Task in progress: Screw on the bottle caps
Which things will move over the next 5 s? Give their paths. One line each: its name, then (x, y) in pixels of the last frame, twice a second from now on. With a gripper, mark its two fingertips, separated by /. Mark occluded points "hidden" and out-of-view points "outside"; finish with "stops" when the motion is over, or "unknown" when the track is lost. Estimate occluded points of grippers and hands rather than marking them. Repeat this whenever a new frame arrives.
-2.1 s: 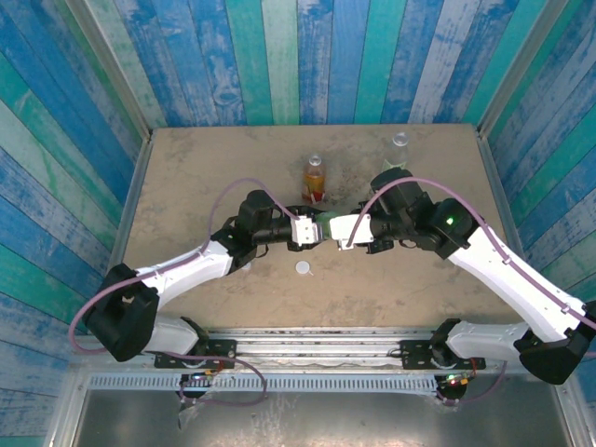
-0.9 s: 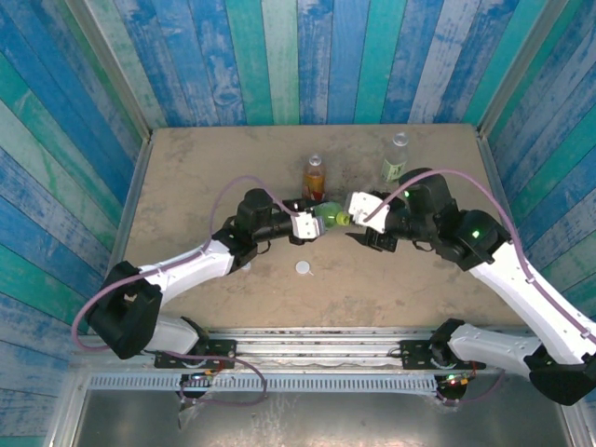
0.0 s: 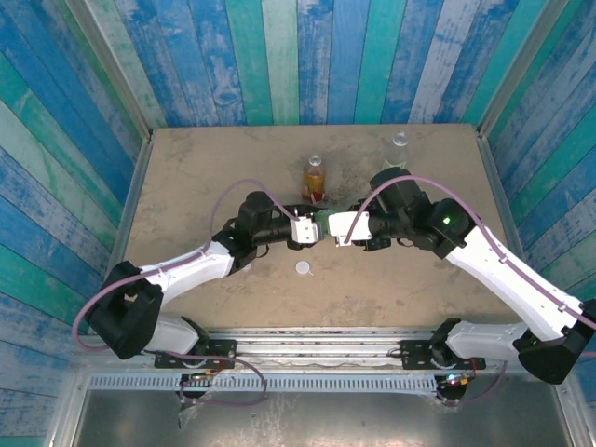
green plastic bottle: (319, 223) (319, 223) (319, 223) (319, 223) (319, 223) (319, 223) (319, 223) (318, 222) (318, 213) (318, 204) (318, 210)
yellow bottle cap: hidden hidden hidden hidden hidden hidden hidden (339, 224) (334, 211) (327, 193) (327, 191)
robot's left gripper: (328, 212)/(330, 233) (327, 212)/(329, 233) (325, 208)/(328, 228) (329, 210)/(331, 231) (329, 213)/(331, 234) (329, 213)/(331, 234) (328, 213)/(330, 234) (328, 213)/(330, 234) (320, 204)/(325, 225) (325, 193)/(332, 214) (326, 195)/(332, 216)
robot's right gripper: (345, 232)/(343, 216) (344, 230)/(344, 218) (339, 222)/(346, 217) (344, 230)/(354, 208) (344, 236)/(342, 215) (344, 233)/(342, 218) (343, 230)/(343, 219) (342, 230)/(347, 221) (346, 228)/(359, 201) (328, 212)/(342, 191) (319, 201)/(326, 189)

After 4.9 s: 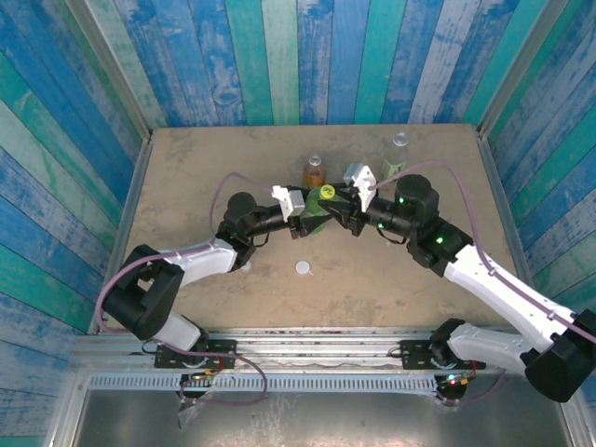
green plastic bottle: (318, 210) (322, 211) (352, 192) (343, 171) (333, 150) (331, 145) stops
yellow bottle cap: (327, 192) (330, 190) (359, 168) (348, 146) (337, 124) (334, 118) stops
robot's left gripper: (326, 194)/(332, 215) (322, 186)/(334, 220) (304, 188)/(324, 212) (287, 190)/(311, 207) (277, 189)/(303, 203) (276, 192)/(303, 207) (281, 183)/(308, 197) (292, 165)/(320, 175) (301, 154)/(329, 162) (301, 165)/(328, 173) (305, 167)/(323, 173)
robot's right gripper: (319, 202)/(327, 189) (323, 197)/(330, 188) (352, 173)/(361, 167) (343, 146)/(352, 142) (331, 124)/(339, 121) (325, 122)/(340, 116) (327, 126)/(348, 117) (344, 147)/(367, 136) (350, 160)/(372, 148) (349, 161)/(371, 149) (348, 164)/(370, 152)

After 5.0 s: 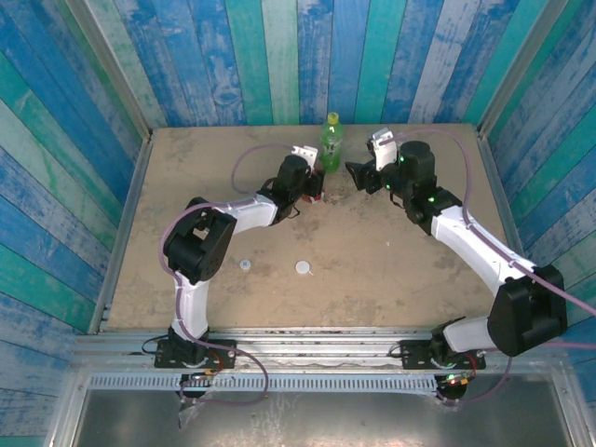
amber bottle with red label: (313, 181) (296, 181) (269, 183) (242, 185) (240, 187) (239, 188) (243, 189) (264, 196) (295, 215) (304, 220) (304, 219)
robot's left gripper: (305, 167)/(323, 173) (296, 171)/(314, 177) (253, 166)/(273, 168) (229, 171)/(249, 172) (227, 174)/(248, 175) (227, 174)/(248, 175) (231, 176)/(251, 177) (254, 178)/(273, 184) (292, 201)/(307, 212) (302, 204)/(316, 218) (295, 201)/(316, 221)
robot's right gripper: (348, 164)/(370, 152) (340, 173)/(361, 159) (286, 241)/(295, 217) (267, 280)/(269, 261) (251, 279)/(251, 264) (238, 271)/(239, 260) (245, 266)/(247, 258) (306, 236)/(311, 230) (347, 243)/(355, 240) (345, 244)/(364, 236) (344, 228)/(367, 218)

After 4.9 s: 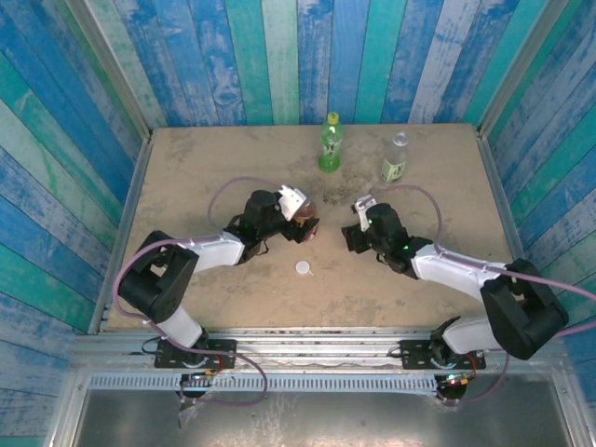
amber bottle with red label: (304, 219) (304, 219) (304, 219) (304, 219) (304, 219) (308, 223) (313, 229) stops
robot's left gripper: (296, 200)/(317, 221) (286, 204)/(309, 223) (289, 199)/(312, 219) (294, 200)/(316, 220) (298, 201)/(317, 217) (304, 205)/(318, 219) (313, 213)/(324, 230) stops
robot's right gripper: (344, 230)/(366, 220) (347, 229)/(370, 219) (348, 229)/(371, 218) (348, 229)/(370, 218) (348, 230)/(371, 219) (347, 225)/(376, 213) (351, 228)/(378, 217) (349, 237)/(363, 231) (347, 243)/(361, 238) stops

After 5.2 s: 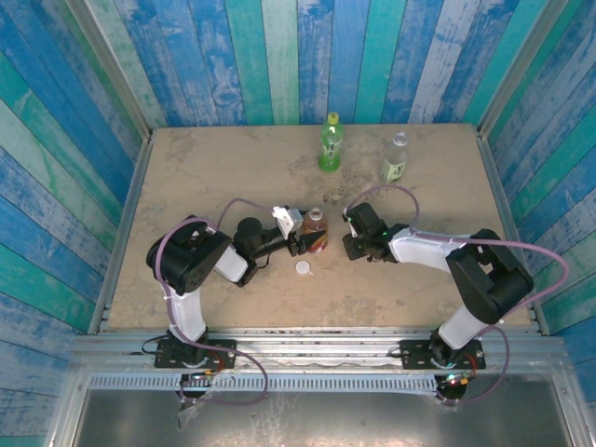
robot's right gripper: (349, 244)/(358, 240) (351, 242)/(359, 239) (337, 223)/(346, 218) (318, 213)/(326, 207) (314, 216)/(321, 209) (312, 214)/(319, 208) (311, 213)/(318, 207) (311, 214)/(319, 207) (310, 216)/(320, 207) (313, 211)/(322, 203) (317, 208)/(320, 206)

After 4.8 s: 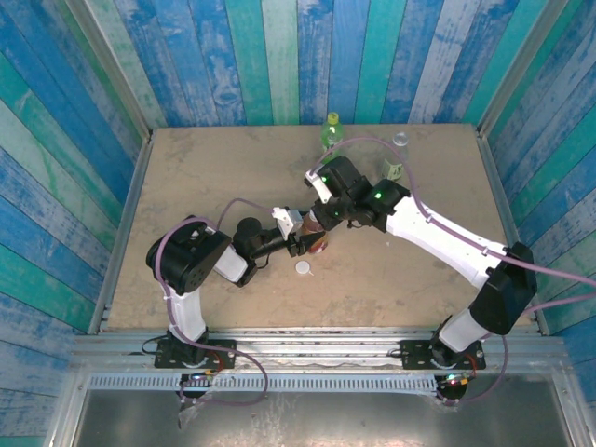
robot's right gripper: (317, 209)/(321, 206) (317, 206)/(319, 204) (328, 223)/(331, 222) (331, 212)/(336, 208) (319, 208)/(324, 205) (316, 208)/(322, 204) (314, 209)/(321, 205) (315, 210)/(321, 206) (313, 208)/(321, 204) (315, 212)/(323, 207) (318, 214)/(324, 211)

